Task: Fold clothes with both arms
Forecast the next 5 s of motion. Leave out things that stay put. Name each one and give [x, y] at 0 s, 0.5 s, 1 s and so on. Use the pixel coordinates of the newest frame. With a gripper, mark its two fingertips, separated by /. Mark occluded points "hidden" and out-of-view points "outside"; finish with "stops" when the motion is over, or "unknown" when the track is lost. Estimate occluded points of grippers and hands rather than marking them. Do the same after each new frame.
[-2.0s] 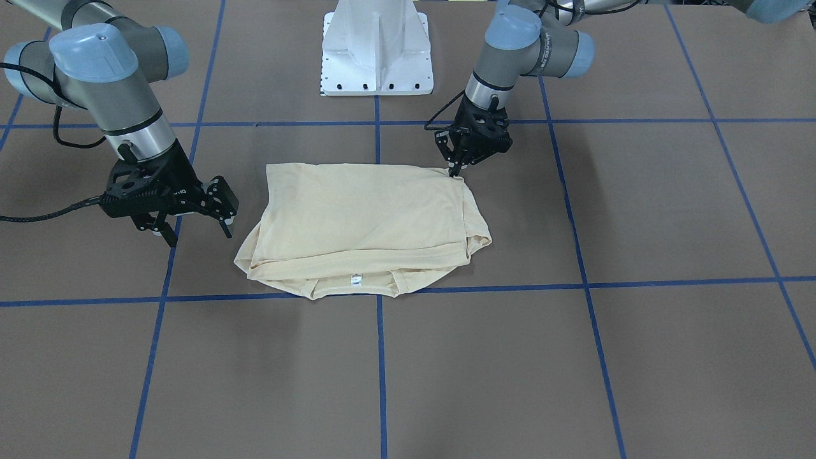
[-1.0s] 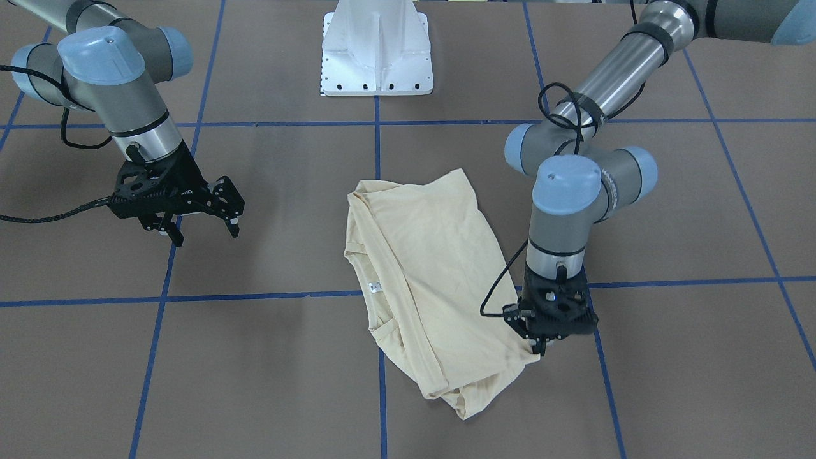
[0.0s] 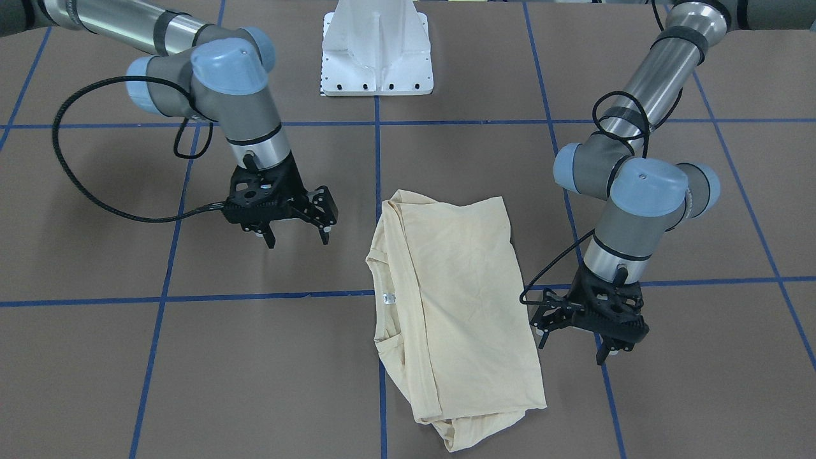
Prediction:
cream T-shirt: [455, 315] [455, 315] [455, 315] [455, 315] [455, 315] [455, 315] [441, 306] [422, 295] [399, 276] [389, 268] [389, 268]
robot's left gripper: [592, 363]/[542, 349] [601, 338]/[548, 322] [600, 335]/[547, 319] stops
robot's right gripper: [322, 242]/[273, 246] [387, 255]/[341, 253] [384, 258]/[355, 256] [380, 260]/[357, 258] [379, 260]/[361, 259] [378, 259]/[364, 258] [375, 256]/[372, 256] [331, 225]/[330, 225] [319, 199]/[317, 199] [349, 204]/[316, 203] [367, 226]/[323, 222]

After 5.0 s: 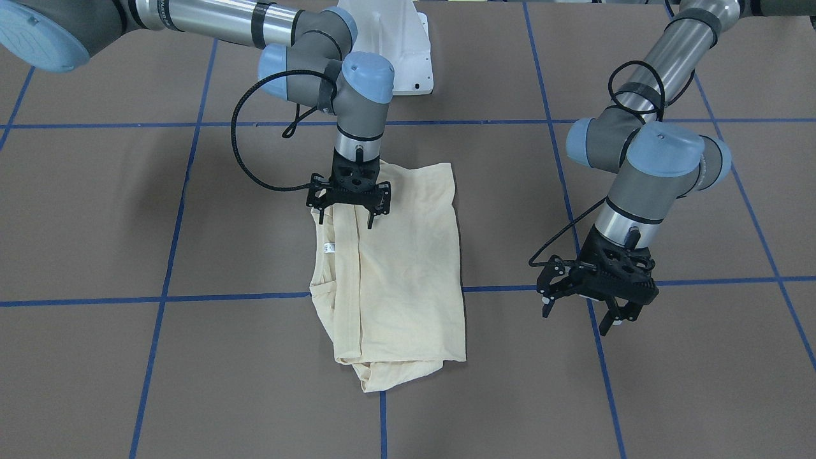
robot's right gripper: [367, 226]/[323, 222] [357, 231]/[313, 226] [358, 232]/[315, 227] [359, 235]/[316, 229] [353, 238]/[310, 233] [337, 240]/[293, 235] [297, 237]/[252, 232] [293, 231]/[247, 227] [340, 265]/[293, 265] [343, 308]/[295, 307] [311, 344]/[261, 343]

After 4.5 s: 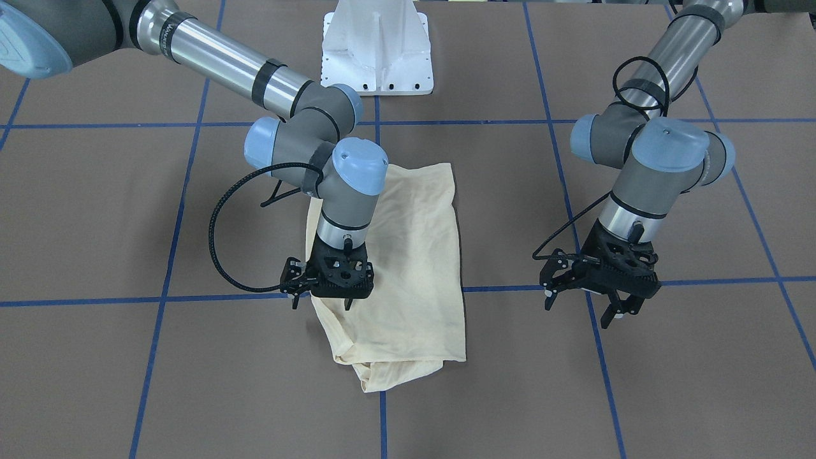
robot's left gripper: [599, 325]/[548, 308] [598, 324]/[547, 306] [595, 322]/[544, 304] [560, 284]/[513, 267] [496, 214]/[456, 200] [472, 185]/[435, 179] [459, 181]/[437, 179] [452, 176]/[431, 173] [452, 175]/[431, 172] [449, 176]/[432, 174] [436, 172]/[435, 172]
robot's right gripper: [343, 308]/[296, 306] [313, 343]/[263, 342] [259, 357]/[203, 358] [289, 276]/[233, 281] [307, 193]/[258, 195] [321, 174]/[275, 175] [322, 172]/[277, 174] [323, 171]/[278, 173] [324, 171]/[279, 172] [325, 170]/[281, 172] [333, 173]/[289, 174]

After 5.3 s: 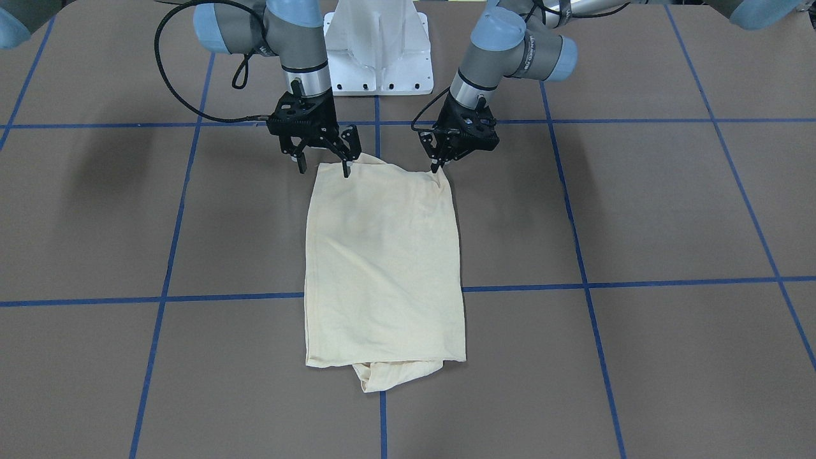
cream T-shirt: [385, 268] [385, 268] [385, 268] [385, 269] [385, 270] [382, 248] [373, 188] [372, 178] [372, 185] [373, 193] [373, 201]
robot's left gripper: [435, 172]/[434, 172] [435, 171]/[434, 171] [435, 172]/[434, 172] [435, 172]/[434, 172] [435, 172]/[434, 172] [432, 166]/[431, 166] [416, 98]/[416, 97] [415, 55]/[414, 55] [417, 109]/[416, 109] [432, 167]/[431, 167] [440, 198]/[439, 198]
robot's right gripper: [346, 176]/[305, 172] [357, 172]/[324, 166] [364, 172]/[334, 165] [366, 171]/[340, 164] [362, 170]/[359, 169] [361, 162]/[359, 162] [352, 88]/[350, 88] [346, 54]/[344, 54] [344, 132]/[342, 132] [334, 189]/[332, 189] [344, 221]/[342, 221]

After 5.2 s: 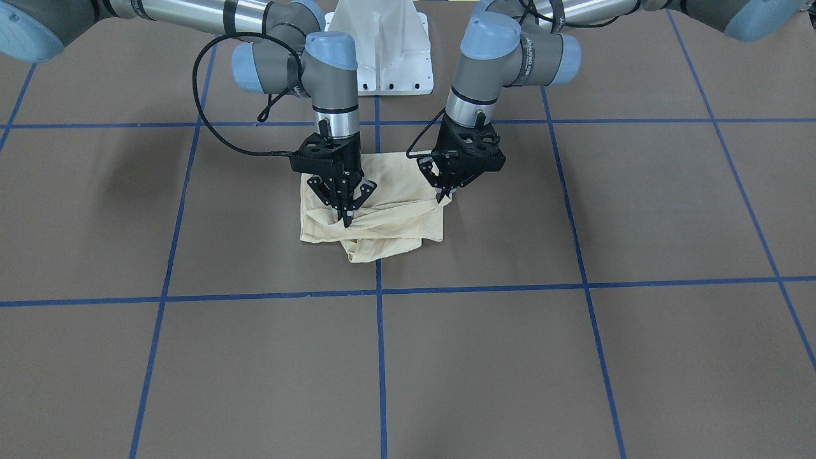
robot's left gripper: [441, 202]/[440, 202] [446, 212]/[436, 212] [462, 214]/[423, 211] [490, 222]/[446, 210] [497, 222]/[452, 209] [497, 222]/[453, 209] [497, 222]/[452, 208] [498, 222]/[453, 208] [513, 214]/[468, 200] [537, 221]/[491, 205] [597, 213]/[549, 194]
robot's right gripper: [346, 226]/[343, 225] [348, 233]/[336, 232] [361, 230]/[320, 228] [381, 205]/[337, 206] [400, 227]/[356, 226] [394, 277]/[347, 274] [394, 283]/[346, 281] [385, 279]/[336, 277] [248, 232]/[193, 238] [9, 180]/outside outside

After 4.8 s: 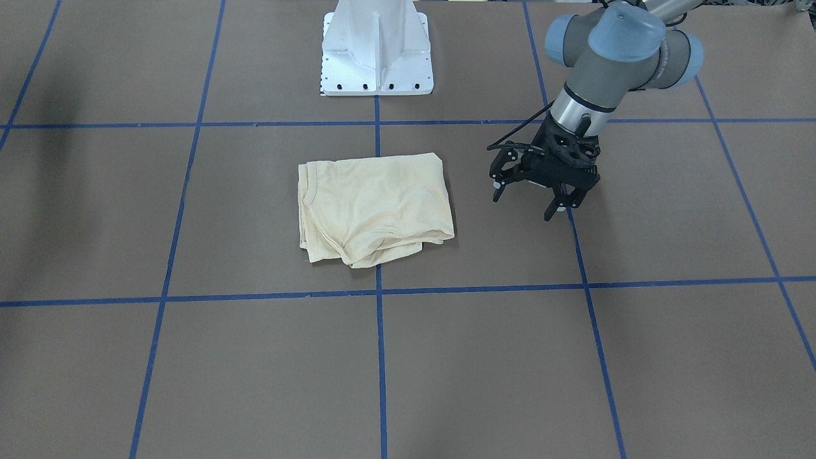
robot's left gripper: [545, 218]/[499, 201] [706, 208]/[655, 188] outside outside outside stops

